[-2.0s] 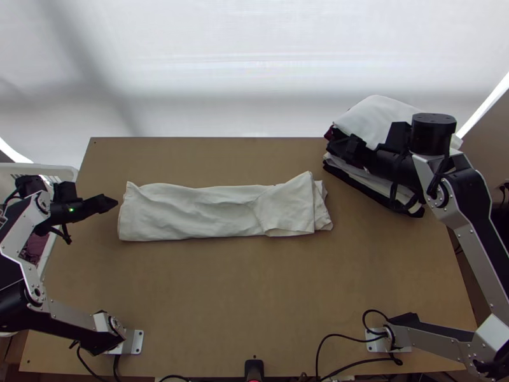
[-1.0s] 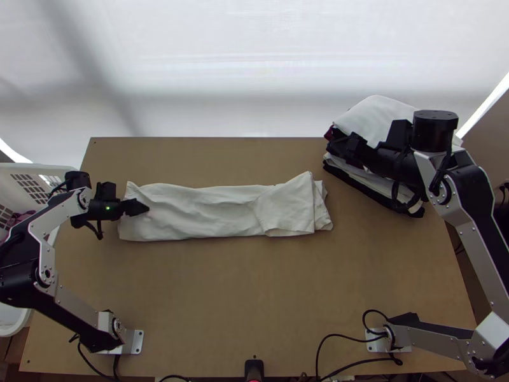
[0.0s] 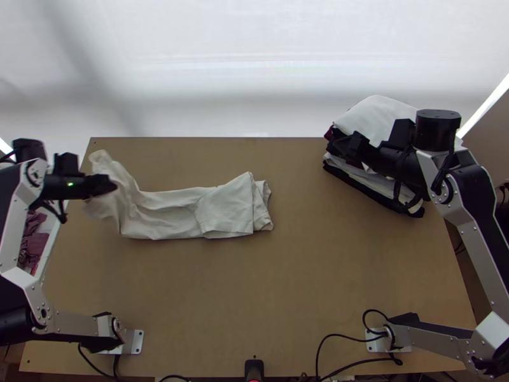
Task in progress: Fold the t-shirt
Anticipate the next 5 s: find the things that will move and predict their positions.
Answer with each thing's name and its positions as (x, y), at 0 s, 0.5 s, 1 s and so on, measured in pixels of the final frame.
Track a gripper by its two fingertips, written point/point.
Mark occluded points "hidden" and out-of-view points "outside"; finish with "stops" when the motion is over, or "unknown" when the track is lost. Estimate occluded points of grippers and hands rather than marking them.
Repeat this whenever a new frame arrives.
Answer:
off-white t-shirt: (183, 205) (207, 205) (215, 205) (221, 207) (221, 208) (221, 208) (221, 208) (221, 208) (219, 209) (209, 211) (211, 201)
robot's left gripper: (120, 185)/(120, 185) (186, 183)/(186, 183) (221, 190)/(221, 190) (249, 194)/(249, 194) (257, 164)/(257, 164) (209, 134)/(209, 134) (178, 138)/(178, 138) (157, 139)/(157, 139) (146, 141)/(146, 141) (132, 143)/(132, 143) (124, 144)/(124, 144)
robot's right gripper: (345, 145)/(345, 145) (345, 145)/(345, 145) (344, 145)/(344, 145) (336, 148)/(336, 148) (311, 173)/(311, 173) (273, 190)/(273, 190) (262, 190)/(262, 190) (262, 190)/(262, 190) (257, 195)/(257, 195) (225, 204)/(225, 204) (228, 193)/(228, 193)

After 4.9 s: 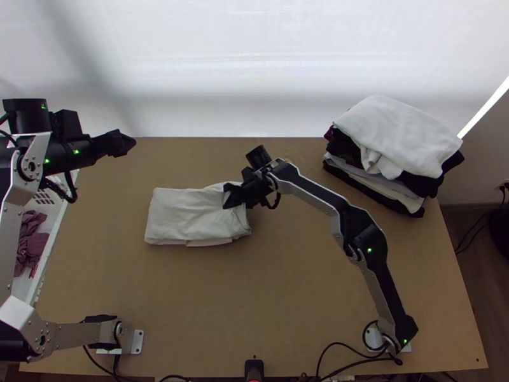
off-white t-shirt: (199, 215) (260, 144) (339, 75) (383, 53) (381, 78) (384, 96) (392, 103) (398, 107) (403, 111) (402, 117) (402, 118)
robot's right gripper: (225, 204)/(225, 204) (260, 125)/(260, 125) (341, 43)/(341, 43) (392, 29)/(392, 29) (391, 55)/(391, 55) (403, 76)/(403, 76) (419, 92)/(419, 92) (435, 98)/(435, 98) (449, 103)/(449, 103) (445, 127)/(445, 127) (457, 126)/(457, 126)

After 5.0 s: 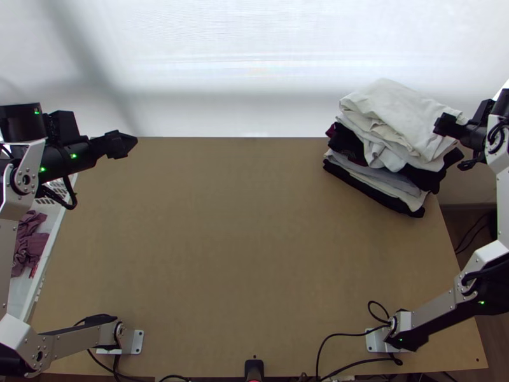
robot's left gripper: (126, 141)/(126, 141) (126, 141)/(126, 141) (126, 140)/(126, 140) (125, 138)/(125, 138) (125, 138)/(125, 138) (104, 139)/(104, 139) (52, 109)/(52, 109) (40, 171)/(40, 171) (69, 225)/(69, 225) (86, 234)/(86, 234) (91, 234)/(91, 234)
robot's right gripper: (457, 126)/(457, 126) (489, 82)/(489, 82) (435, 88)/(435, 88) (426, 111)/(426, 111) (438, 55)/(438, 55) (406, 86)/(406, 86) outside (494, 127)/(494, 127) (414, 206)/(414, 206) (378, 226)/(378, 226) (376, 230)/(376, 230)

